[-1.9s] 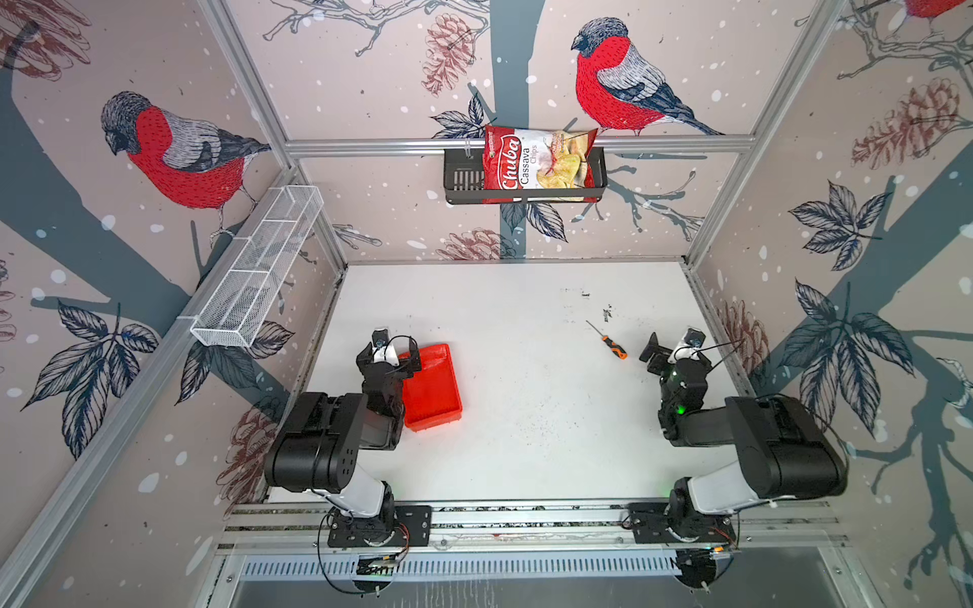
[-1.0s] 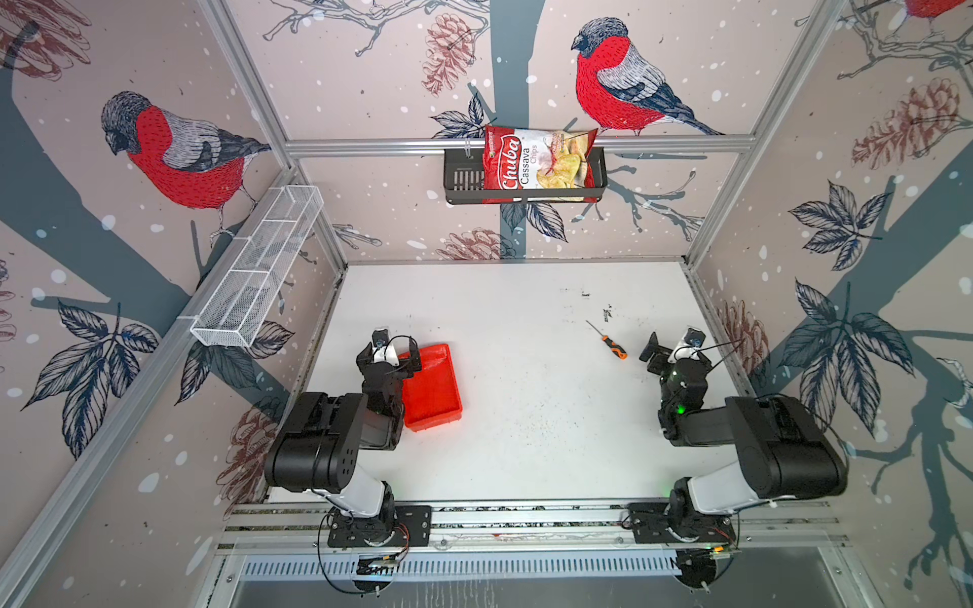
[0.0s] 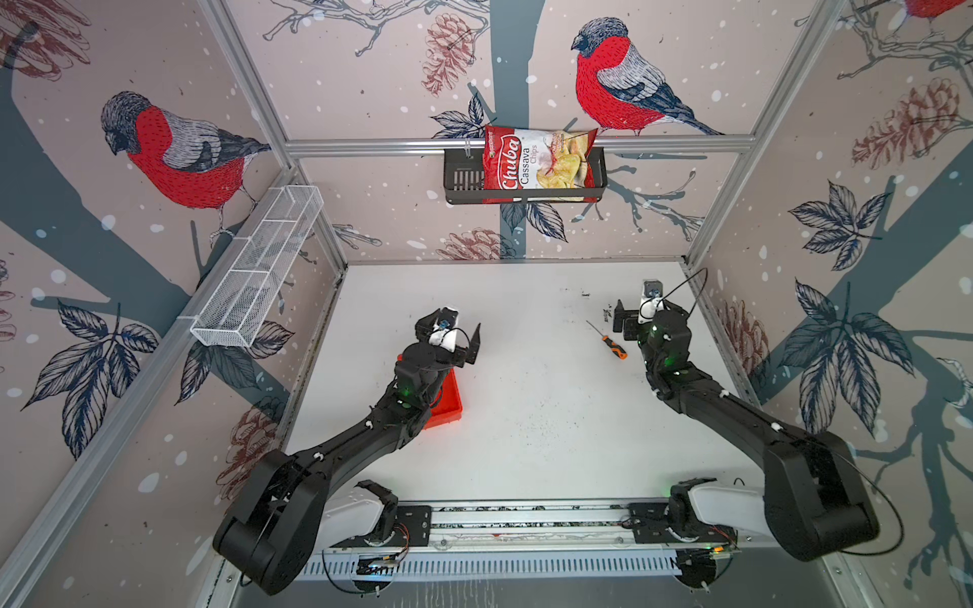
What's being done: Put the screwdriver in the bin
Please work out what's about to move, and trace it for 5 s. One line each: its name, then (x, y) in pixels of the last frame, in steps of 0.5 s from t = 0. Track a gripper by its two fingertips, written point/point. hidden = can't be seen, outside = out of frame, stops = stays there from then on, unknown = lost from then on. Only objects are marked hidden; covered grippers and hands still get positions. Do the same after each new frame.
orange and black screwdriver: (610, 342) (610, 342) (610, 342) (611, 343) (611, 343) (601, 324) (579, 311) (547, 311) (534, 319) stops
left gripper: (442, 312)/(480, 322) (502, 329)/(527, 354) (527, 338)/(546, 369) (529, 341)/(546, 373) (531, 343)/(546, 377) (522, 332)/(545, 360) (509, 318)/(536, 328) (518, 309)/(536, 315) (528, 309)/(533, 313) stops
right gripper: (619, 299)/(657, 304) (609, 335)/(631, 328) (607, 351)/(620, 341) (610, 354)/(620, 347) (613, 357)/(620, 353) (603, 338)/(609, 334) (580, 323)/(586, 319) (549, 326)/(554, 320) (537, 335)/(543, 327) (537, 338)/(542, 328) (536, 343)/(542, 325)

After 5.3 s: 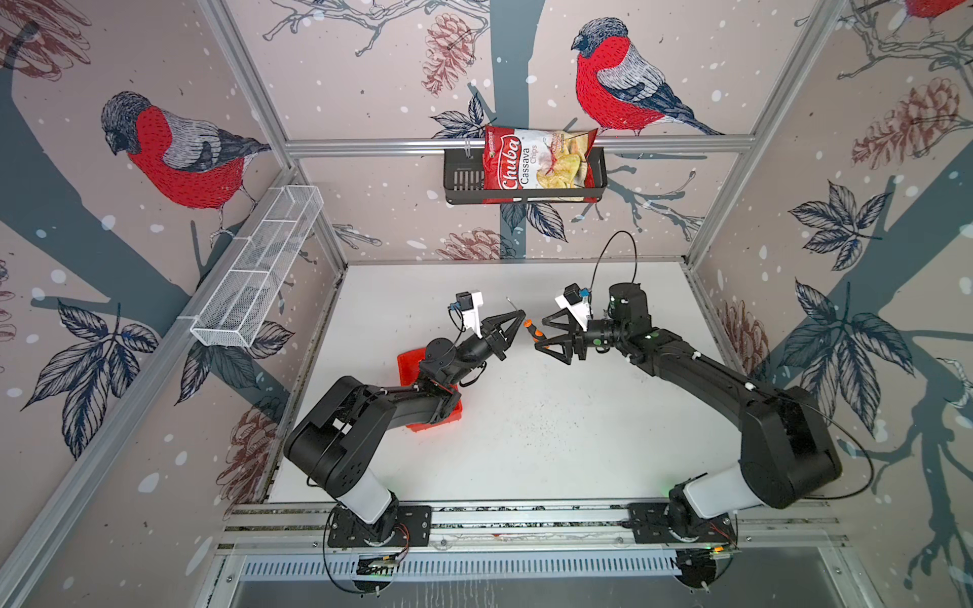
orange and black screwdriver: (528, 324) (503, 334) (471, 354) (438, 374) (433, 387) stops
left gripper: (521, 312)/(525, 313) (494, 318)/(497, 321) (461, 338)/(463, 342) (428, 359)/(429, 364) (423, 372)/(424, 376) (423, 371)/(425, 377) (423, 360)/(426, 371) (417, 325)/(422, 344) (394, 322)/(413, 319) (379, 335)/(411, 327) (365, 347)/(411, 337)
right gripper: (535, 347)/(543, 319) (528, 348)/(535, 318) (505, 365)/(512, 330) (483, 381)/(488, 343) (478, 386)/(482, 345) (480, 384)/(484, 343) (483, 379)/(489, 340) (511, 353)/(528, 320) (578, 313)/(614, 307) (612, 319)/(654, 322) (643, 329)/(689, 337)

